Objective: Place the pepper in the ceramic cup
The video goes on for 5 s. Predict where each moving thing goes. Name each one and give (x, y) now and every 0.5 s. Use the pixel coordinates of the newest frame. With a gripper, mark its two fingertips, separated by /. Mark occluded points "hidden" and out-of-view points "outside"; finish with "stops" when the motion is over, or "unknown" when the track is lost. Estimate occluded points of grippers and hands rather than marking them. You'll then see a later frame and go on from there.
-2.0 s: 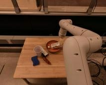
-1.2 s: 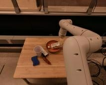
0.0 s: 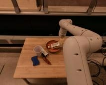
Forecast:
robot's right gripper: (60, 45)/(59, 38) (58, 45)/(56, 37) (57, 50)/(56, 41) (53, 53)/(53, 44) (51, 52)/(53, 44) (51, 55)/(55, 46) (50, 57)/(53, 48) (47, 64)/(50, 54) (47, 65)/(50, 55) (44, 65)/(47, 56) (44, 65)/(47, 56)

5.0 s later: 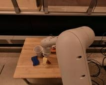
dark red pepper: (47, 61) (47, 61) (47, 61) (47, 61) (46, 63) (47, 58) (47, 51) (39, 45) (30, 47) (35, 48) (40, 48)
robot's right gripper: (44, 65)/(47, 56) (45, 66)/(48, 58) (44, 68)/(47, 60) (44, 65)/(46, 62) (46, 64)/(46, 63) (46, 60)/(46, 60) (46, 53)/(46, 52) (38, 48)/(38, 47) (30, 49)/(29, 48) (34, 49)/(34, 48) (38, 50)/(38, 49)

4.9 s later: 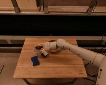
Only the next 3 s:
dark red pepper: (40, 47) (39, 52) (37, 50) (34, 48) (32, 47) stops
robot's right gripper: (38, 49)/(38, 48) (37, 53)/(37, 52) (36, 51)/(36, 50) (33, 50)/(32, 50) (31, 50)/(30, 48) (32, 52)/(29, 46) (34, 54)/(28, 44)

